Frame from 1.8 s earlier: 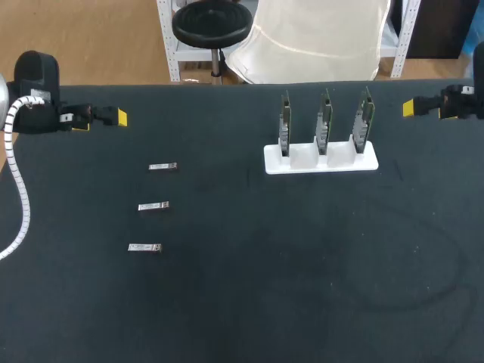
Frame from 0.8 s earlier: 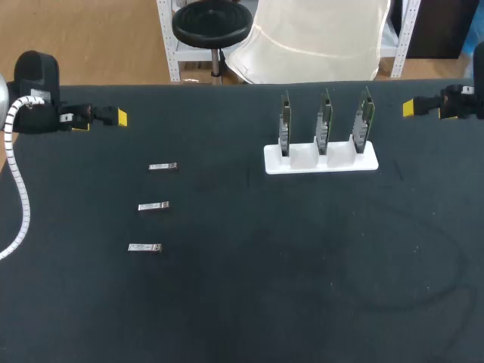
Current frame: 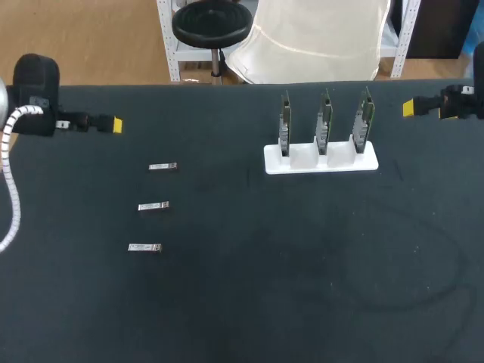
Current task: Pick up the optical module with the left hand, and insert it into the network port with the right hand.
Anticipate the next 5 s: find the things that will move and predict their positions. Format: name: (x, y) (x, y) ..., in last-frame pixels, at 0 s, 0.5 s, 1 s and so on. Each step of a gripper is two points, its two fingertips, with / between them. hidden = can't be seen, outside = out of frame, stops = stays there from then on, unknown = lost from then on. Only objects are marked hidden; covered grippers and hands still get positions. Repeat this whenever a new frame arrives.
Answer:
silver optical module: (163, 166) (163, 166) (163, 166) (163, 166) (163, 166) (163, 166) (163, 166) (163, 166) (163, 166) (161, 164) (164, 118)
robot's left gripper: (81, 124)/(117, 127) (78, 98)/(112, 120) (108, 113)/(125, 146) (123, 129)/(131, 163) (135, 143)/(139, 177) (146, 150)/(148, 184) (153, 155)/(154, 188) (154, 155)/(154, 187) (155, 160)/(155, 185) (153, 167)/(153, 172) (152, 125)/(155, 129)

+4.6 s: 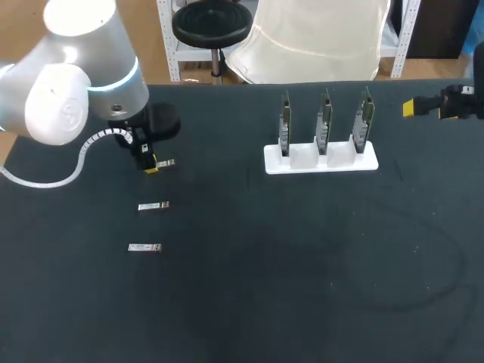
silver optical module: (161, 164) (164, 107) (197, 47) (227, 39) (257, 42) (272, 55) (283, 61) (291, 65) stops
robot's left gripper: (152, 165)/(153, 169) (156, 110)/(158, 114) (189, 56)/(192, 59) (223, 50)/(225, 53) (256, 53)/(257, 56) (270, 66)/(271, 70) (281, 72)/(282, 76) (290, 76)/(291, 79) stops
robot's right gripper: (407, 112)/(440, 115) (407, 112)/(440, 115) (407, 112)/(440, 115) (407, 112)/(440, 115) (407, 112)/(440, 115) (407, 112)/(440, 115) (407, 112)/(440, 115) (407, 112)/(440, 115) (407, 111)/(440, 112) (400, 74)/(429, 58) (358, 63)/(372, 37)

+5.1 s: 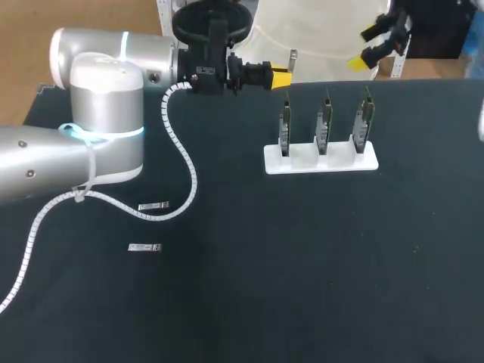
robot's right gripper: (351, 66)/(361, 39) (339, 63)/(331, 36) (325, 71)/(309, 52) (318, 64)/(302, 46) (312, 71)/(297, 52) (303, 70)/(293, 51) (293, 69)/(287, 47) (295, 68)/(291, 44) (295, 70)/(291, 47) (294, 64)/(291, 49) (291, 58)/(290, 54)

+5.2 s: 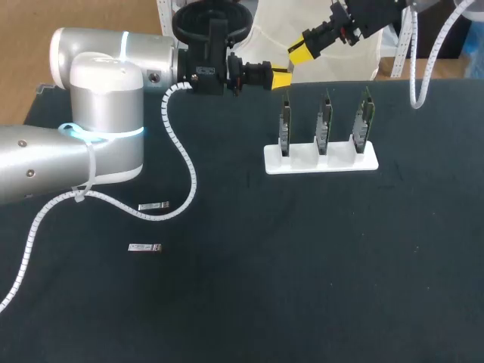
silver optical module: (291, 65) (291, 66) (292, 67) (294, 69) (296, 73) (293, 80) (289, 87) (288, 90) (287, 93) (286, 99) (286, 107)
robot's left gripper: (289, 75)/(289, 78) (285, 68)/(290, 86) (264, 76)/(272, 104) (256, 86)/(266, 113) (263, 91)/(271, 118) stops
robot's right gripper: (291, 58)/(290, 55) (292, 58)/(291, 54) (292, 59)/(291, 55) (294, 60)/(293, 56) (295, 62)/(294, 58) (294, 70)/(292, 66) (286, 79)/(285, 75) (285, 82)/(284, 79) (285, 85)/(284, 81) (287, 88)/(284, 76) (301, 93)/(293, 69)

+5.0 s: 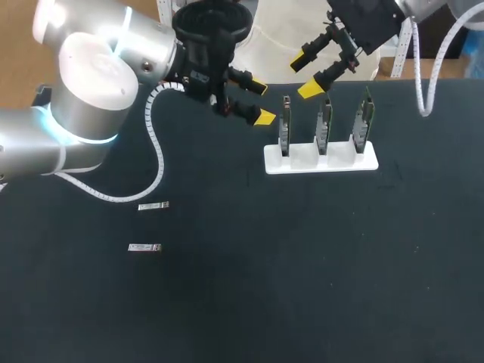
robot's right gripper: (301, 93)/(293, 69) (295, 85)/(292, 75) (286, 86)/(286, 86) (284, 91)/(284, 91) (285, 94)/(285, 94) (285, 96)/(285, 96) (287, 97)/(287, 97) (286, 98)/(286, 97) (289, 96)/(289, 96) (305, 79)/(305, 79) (336, 83)/(336, 83)

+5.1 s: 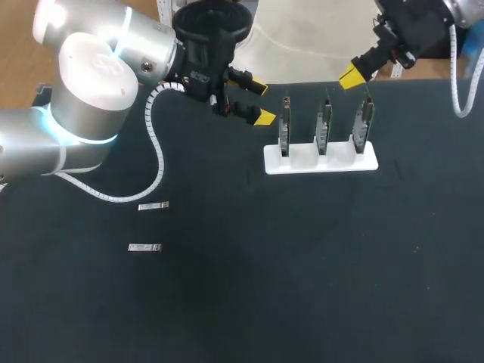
robot's left gripper: (264, 91)/(271, 118) (264, 91)/(271, 118) (264, 91)/(271, 118) (264, 91)/(271, 118) (245, 77)/(252, 109) (192, 106)/(201, 140) (160, 145)/(171, 179) (147, 170)/(154, 204) (138, 188)/(145, 221) (137, 196)/(146, 228) (140, 194)/(147, 226)
robot's right gripper: (341, 84)/(341, 84) (346, 88)/(346, 88) (346, 88)/(346, 88) (350, 96)/(340, 82) (352, 100)/(339, 79) stops

